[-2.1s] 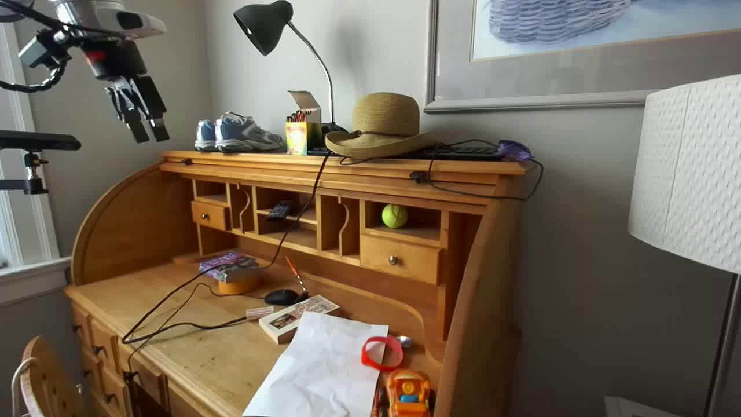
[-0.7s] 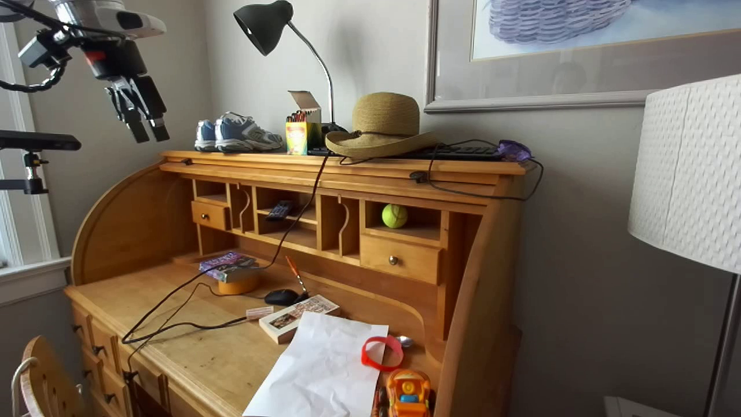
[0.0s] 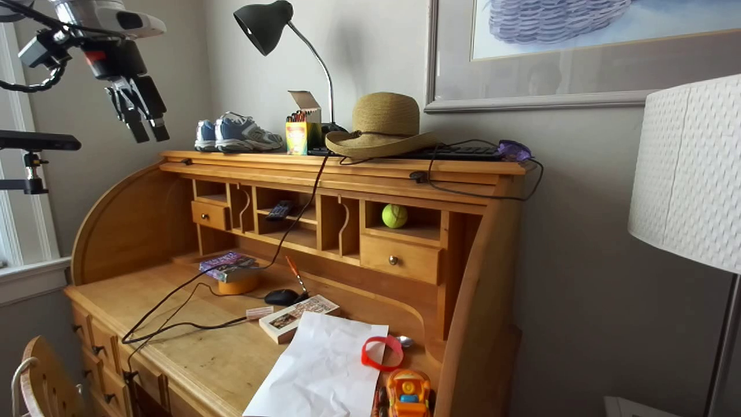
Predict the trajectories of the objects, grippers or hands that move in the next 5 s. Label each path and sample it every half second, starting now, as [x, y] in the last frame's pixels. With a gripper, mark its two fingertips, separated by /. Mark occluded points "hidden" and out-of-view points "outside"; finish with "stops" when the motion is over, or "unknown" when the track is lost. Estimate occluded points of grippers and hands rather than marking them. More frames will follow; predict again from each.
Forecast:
gripper: [165, 140]/[146, 143] [165, 140]/[146, 143] [192, 99]/[169, 107] [202, 69]/[176, 80] [209, 70]/[184, 81] [210, 82]/[188, 89] [232, 105]/[213, 111] [227, 106]/[208, 111] [236, 115]/[219, 121] [240, 119]/[223, 126] [228, 114]/[214, 126]

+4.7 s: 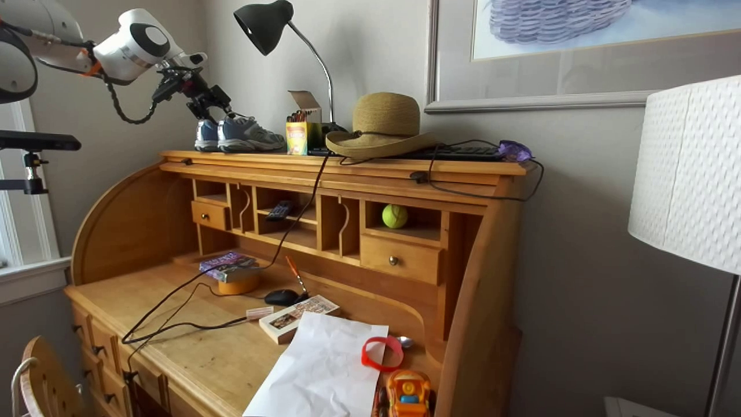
blue and grey sneaker: [248, 136] [248, 136] [248, 136] [248, 136] [248, 136] [246, 134] [235, 125] [216, 108] [187, 105] [152, 108] [120, 111]
blue and grey sneaker: [222, 136] [220, 136] [225, 136] [224, 136] [224, 136] [224, 134] [213, 125] [192, 108] [165, 105] [134, 108] [105, 110]
gripper: [234, 118]/[218, 127] [230, 111]/[217, 126] [236, 115]/[221, 128] [235, 128]/[215, 133] [244, 140]/[227, 141] [237, 139]/[229, 139] [231, 137]/[224, 137] [205, 116]/[199, 116] [183, 96]/[176, 96] [148, 109]/[143, 109] [101, 109]/[98, 110]

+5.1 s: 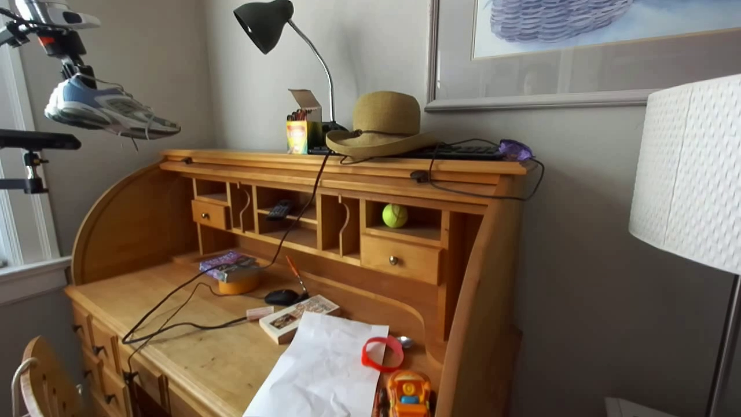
blue and grey sneaker: [115, 110] [121, 115] [122, 110] [99, 132] [88, 145] [99, 165] [127, 200] [135, 219] [137, 230] [152, 255] [166, 281]
blue and grey sneaker: [100, 109] [108, 114] [109, 111] [90, 131] [80, 142] [90, 161] [114, 196] [120, 215] [122, 224] [134, 247] [145, 270]
gripper: [99, 110]/[96, 110] [110, 113]/[107, 115] [103, 103]/[102, 105] [81, 125]/[80, 128] [71, 134]/[71, 137] [82, 154]/[82, 157] [114, 197]/[113, 198] [120, 216]/[117, 216] [126, 231]/[123, 231] [152, 267]/[148, 265] [152, 277]/[148, 275]

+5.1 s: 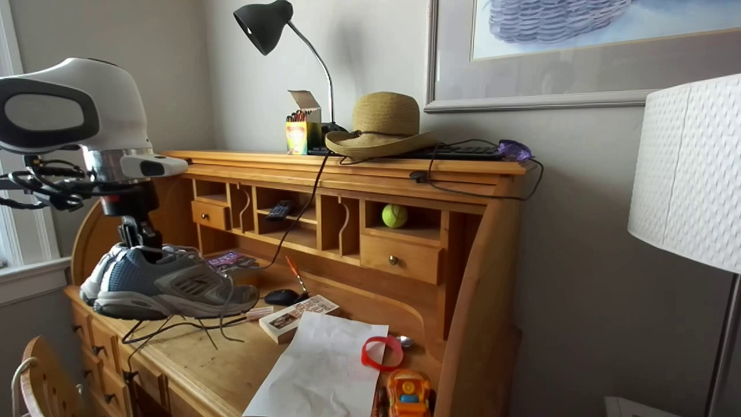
blue and grey sneaker: [170, 287] [201, 317] [227, 336] [256, 332] [284, 328] [305, 319] [310, 328] [314, 345] [315, 354] stops
blue and grey sneaker: [148, 276] [174, 300] [199, 312] [228, 312] [256, 312] [277, 308] [283, 319] [286, 333] stops
gripper: [153, 282]/[149, 280] [181, 305]/[177, 300] [202, 319]/[197, 313] [210, 320]/[204, 314] [258, 320]/[252, 315] [282, 315]/[275, 312] [288, 321]/[281, 318] [290, 345]/[282, 342] [295, 357]/[272, 345] [270, 338]/[246, 319] [222, 289]/[199, 262]

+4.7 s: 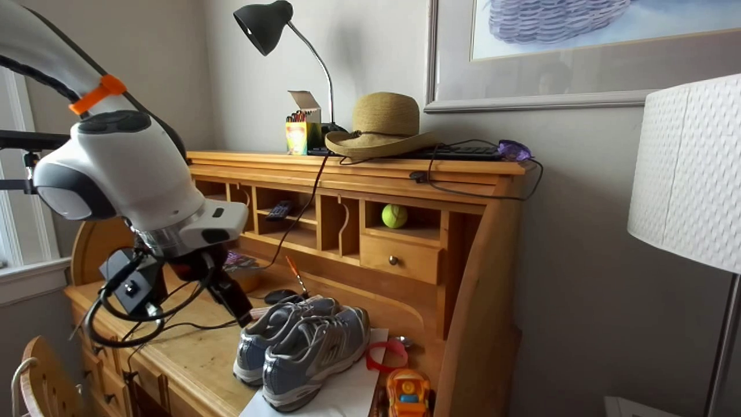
gripper: [247, 322]/[222, 300] [214, 265]/[195, 237] [215, 262]/[197, 232] [212, 260]/[194, 231] [177, 265]/[154, 238] [186, 294]/[161, 267] [190, 295]/[164, 269] [214, 271]/[186, 250] [236, 252]/[208, 239] [244, 256]/[217, 243] [246, 249]/[219, 237]

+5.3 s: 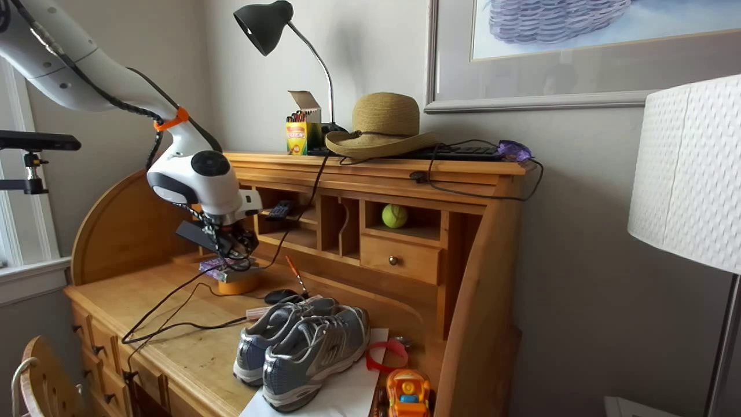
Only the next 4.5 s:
gripper: [248, 252]/[223, 240] [250, 263]/[225, 251] [252, 273]/[229, 261] [250, 280]/[228, 264] [244, 277]/[223, 258] [242, 278]/[224, 257] [240, 285]/[225, 262] [241, 285]/[229, 269] [238, 278]/[233, 270] [249, 279]/[245, 271]

